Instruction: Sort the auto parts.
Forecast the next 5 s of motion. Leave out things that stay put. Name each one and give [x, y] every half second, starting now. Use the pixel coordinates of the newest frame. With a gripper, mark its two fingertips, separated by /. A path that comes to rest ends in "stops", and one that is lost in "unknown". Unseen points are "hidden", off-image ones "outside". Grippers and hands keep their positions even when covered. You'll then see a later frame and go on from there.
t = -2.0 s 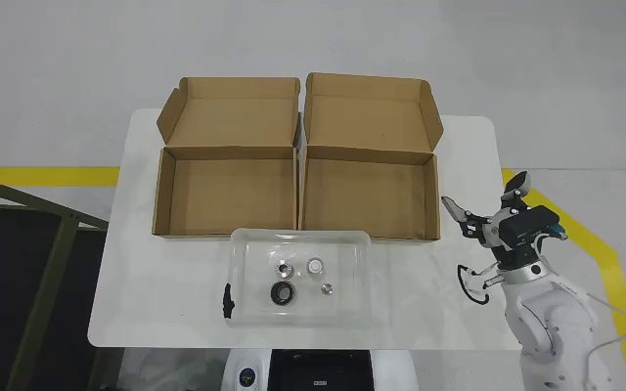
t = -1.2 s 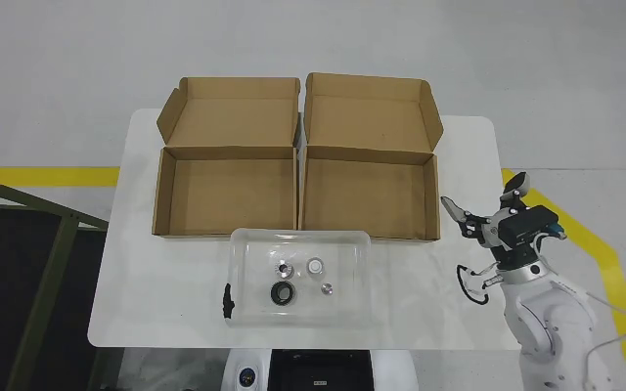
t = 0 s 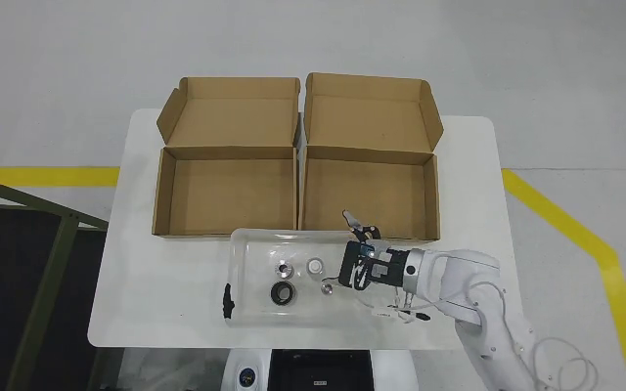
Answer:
small white bottle: [315, 268] [315, 268] [315, 268] [315, 268] [314, 266] [314, 256] [325, 228] [335, 196] [333, 176] [328, 163] [326, 167]
robot's right gripper: [324, 283]/[342, 215] [309, 308]/[316, 237] [303, 300]/[309, 246] [304, 278]/[308, 253] [304, 275]/[306, 253] [299, 273]/[301, 248] [314, 236]/[320, 209] [326, 202]/[334, 177] [320, 176]/[328, 155] [316, 164]/[325, 147] [313, 169]/[322, 152]

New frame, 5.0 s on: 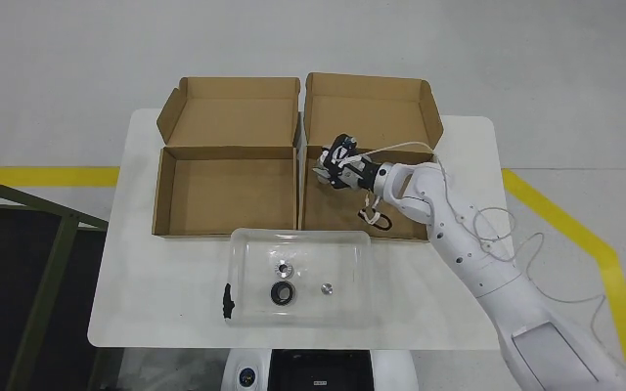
small silver fitting: [327, 288] [327, 288] [327, 288] [327, 288] hidden hidden [327, 288] [326, 288] [322, 287] [315, 279] [309, 263]
robot's right gripper: [313, 169]/[322, 152] [310, 187]/[335, 132] [311, 223]/[331, 155] [306, 282]/[315, 209] [314, 298]/[319, 227] [321, 311]/[321, 243] [326, 314]/[325, 249] [326, 310]/[324, 253] [321, 289]/[321, 284] [310, 279]/[310, 273] [303, 262]/[303, 256]

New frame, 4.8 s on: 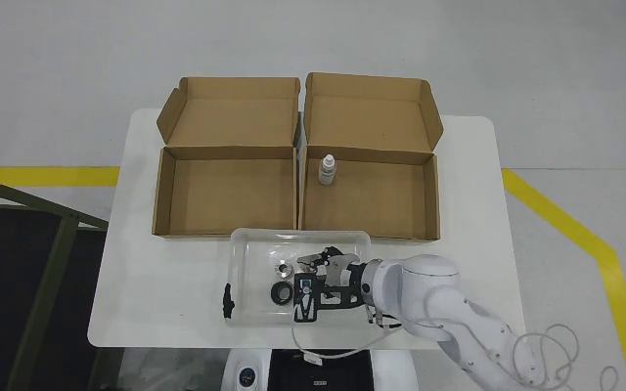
small silver fitting: [308, 269] [309, 253] [322, 221] hidden hidden hidden hidden hidden hidden hidden [349, 178]
robot's right gripper: [303, 269]/[303, 263] [304, 252]/[304, 246] [315, 223]/[316, 217] [327, 201]/[328, 195] [340, 184]/[342, 179] [346, 177]/[348, 172] [345, 181]/[347, 175] [339, 188]/[351, 163] [340, 200]/[354, 164] [306, 247]/[316, 201] [286, 278]/[289, 240]

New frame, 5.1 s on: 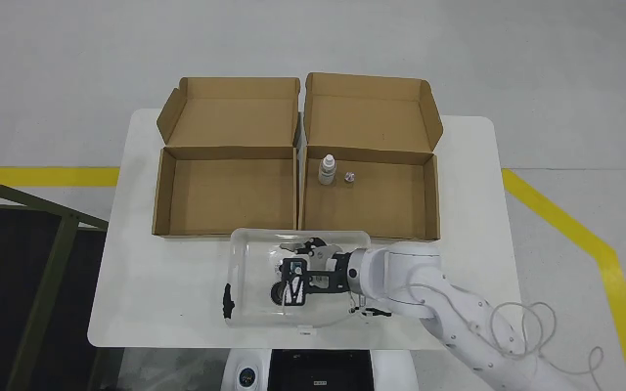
silver metal bushing: [284, 270] [284, 270] [284, 270] hidden [282, 268] [277, 264] [267, 257] [265, 245] [259, 224] [261, 199] hidden
robot's right gripper: [284, 279]/[286, 242] [289, 276]/[292, 243] [291, 278]/[293, 245] [282, 279]/[283, 247] [280, 279]/[280, 251] [274, 274]/[274, 256] [262, 269]/[262, 249] [261, 255]/[262, 234] [253, 235]/[255, 214] [252, 210]/[256, 190] [258, 185]/[264, 168]

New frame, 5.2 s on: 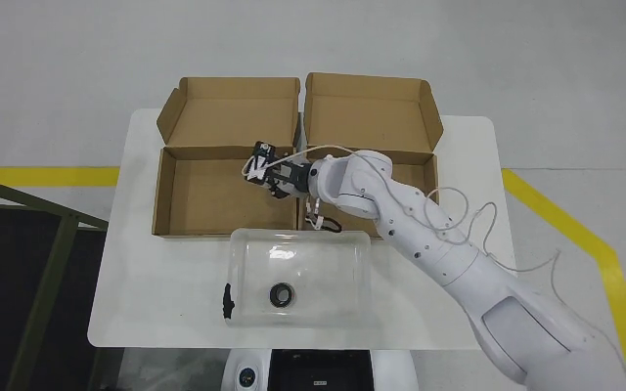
robot's right gripper: [256, 180]/[262, 164] [258, 177]/[264, 163] [264, 180]/[269, 165] [263, 180]/[269, 164] [256, 182]/[263, 158] [246, 198]/[251, 168] [251, 236]/[254, 205] [257, 263]/[257, 230] [259, 288]/[257, 254] [270, 304]/[267, 268] [278, 315]/[274, 270]

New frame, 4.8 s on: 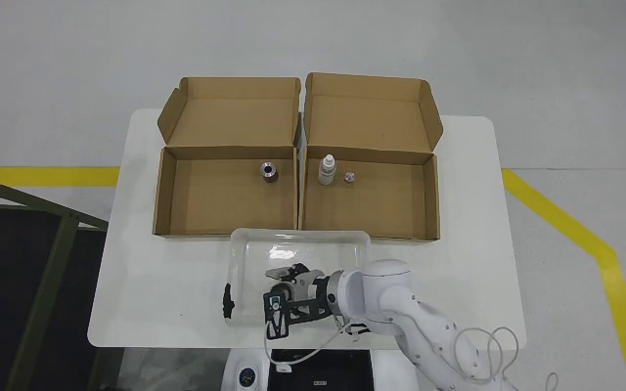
black ring: [282, 295] [282, 295] [281, 292] [277, 288] [272, 274] [269, 265] [262, 258] [258, 233] [260, 200] [265, 193] [266, 195]
robot's right gripper: [276, 310]/[272, 268] [280, 313]/[277, 270] [280, 308]/[277, 268] [273, 300]/[271, 273] [267, 287]/[267, 258] [264, 279]/[263, 249] [257, 271]/[257, 241] [252, 246]/[254, 215] [252, 214]/[257, 185] [255, 203]/[260, 176] [259, 202]/[265, 177]

